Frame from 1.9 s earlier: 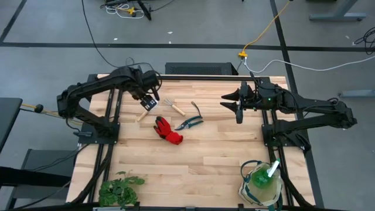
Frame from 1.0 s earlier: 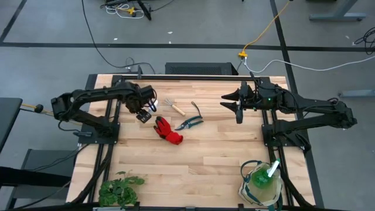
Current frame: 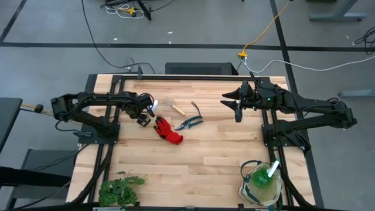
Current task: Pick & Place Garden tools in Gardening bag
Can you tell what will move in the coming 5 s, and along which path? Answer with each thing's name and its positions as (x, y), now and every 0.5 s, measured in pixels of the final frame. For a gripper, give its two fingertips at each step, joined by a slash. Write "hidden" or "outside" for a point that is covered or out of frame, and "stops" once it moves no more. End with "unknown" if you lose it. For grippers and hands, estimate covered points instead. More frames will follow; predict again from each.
wooden-handled garden trowel: (148, 111) (148, 111) (148, 111) (148, 111) (148, 111) (149, 110) (152, 108) (163, 94) (169, 81) (177, 81) (185, 82)
robot's left gripper: (136, 116)/(142, 121) (136, 116)/(142, 121) (136, 116)/(141, 120) (138, 118)/(140, 120) (138, 118)/(140, 119) (138, 118)/(140, 119) (142, 116)/(144, 118) (154, 103)/(156, 105) (162, 93)/(164, 95) (169, 94)/(170, 95) (181, 91)/(183, 93)

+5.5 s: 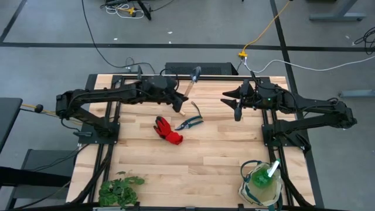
wooden-handled garden trowel: (192, 83) (193, 81) (195, 80) (195, 80) (195, 81) (197, 81) (200, 81) stops
robot's left gripper: (187, 96)/(188, 98) (189, 95)/(191, 96) (190, 95)/(191, 96) (191, 95)/(192, 96) (191, 97)/(193, 98) (195, 95)/(196, 96) (198, 99)/(199, 100) (199, 100)/(200, 100) stops
robot's right gripper: (221, 99)/(223, 94) (221, 99)/(223, 94) (221, 99)/(223, 94) (221, 98)/(223, 92) (221, 99)/(223, 90) (220, 96)/(221, 87) (212, 95)/(212, 88) (207, 95)/(207, 89) (206, 97)/(205, 92) (204, 97)/(203, 93) (203, 94)/(202, 91)

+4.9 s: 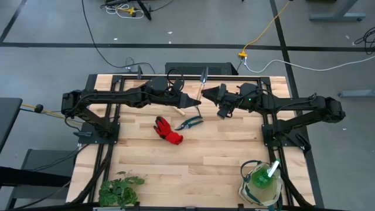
wooden-handled garden trowel: (202, 84) (202, 84) (202, 84) (202, 84) (203, 84) (203, 84) (203, 83) (204, 83) (203, 85) (202, 88) (204, 97)
robot's left gripper: (200, 102)/(201, 103) (200, 103)/(201, 103) (200, 103)/(201, 103) (200, 102)/(201, 102) (200, 102)/(201, 102) (200, 101)/(201, 101) (199, 101)/(201, 101) (190, 87)/(191, 87) (189, 83)/(189, 85) (189, 86)/(189, 86) (189, 87)/(189, 88)
robot's right gripper: (203, 95)/(202, 91) (199, 95)/(198, 91) (198, 93)/(197, 89) (198, 92)/(197, 90) (198, 91)/(197, 90) (197, 91)/(197, 90) (197, 90)/(197, 89) (199, 86)/(199, 85) (199, 87)/(199, 84) (196, 93)/(197, 89) (195, 101)/(195, 98)

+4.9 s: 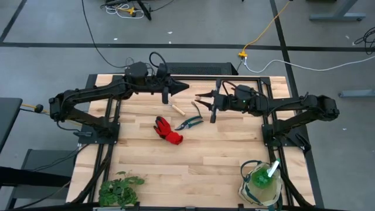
wooden-handled garden trowel: (203, 96) (206, 102) (222, 111) (229, 121) (236, 137) (255, 161) (272, 178) (277, 183) (274, 187) (269, 188) (263, 187)
robot's left gripper: (189, 86)/(189, 87) (189, 91)/(189, 91) (184, 96)/(184, 96) (182, 102)/(182, 102) stops
robot's right gripper: (195, 100)/(196, 96) (199, 107)/(199, 104) (219, 114)/(218, 111) (227, 126)/(226, 122) (235, 141)/(233, 139) (256, 167)/(253, 164) (273, 184)/(269, 182) (278, 193)/(274, 191) (274, 203)/(270, 202) (265, 197)/(262, 195) (262, 194)/(259, 193)

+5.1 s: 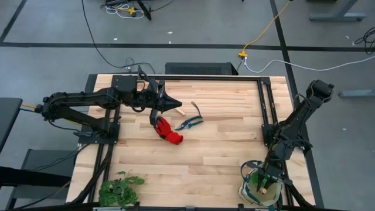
robot's right gripper: (262, 194)/(259, 192) (263, 194)/(259, 192) (263, 194)/(258, 191) (263, 194)/(253, 188) (261, 194)/(250, 187) (255, 187)/(245, 179) (243, 175)/(234, 166) (226, 150)/(221, 140) (219, 129)/(217, 120) (217, 124)/(216, 115) (218, 124)/(217, 115)

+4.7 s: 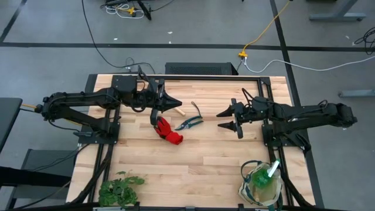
robot's left gripper: (182, 103)/(182, 103) (182, 103)/(182, 103) (182, 103)/(182, 103) (180, 103)/(180, 104) (177, 97)/(179, 103) (182, 98)/(185, 105) (188, 106)/(191, 112) (192, 108)/(195, 114) (191, 113)/(194, 119) (191, 116)/(194, 122) (191, 117)/(194, 122)
robot's right gripper: (218, 125)/(217, 116) (217, 122)/(216, 113) (214, 112)/(215, 103) (214, 112)/(215, 103) (214, 106)/(216, 98) (214, 106)/(216, 98) (214, 104)/(217, 96) (216, 106)/(217, 98) (222, 104)/(224, 95) stops

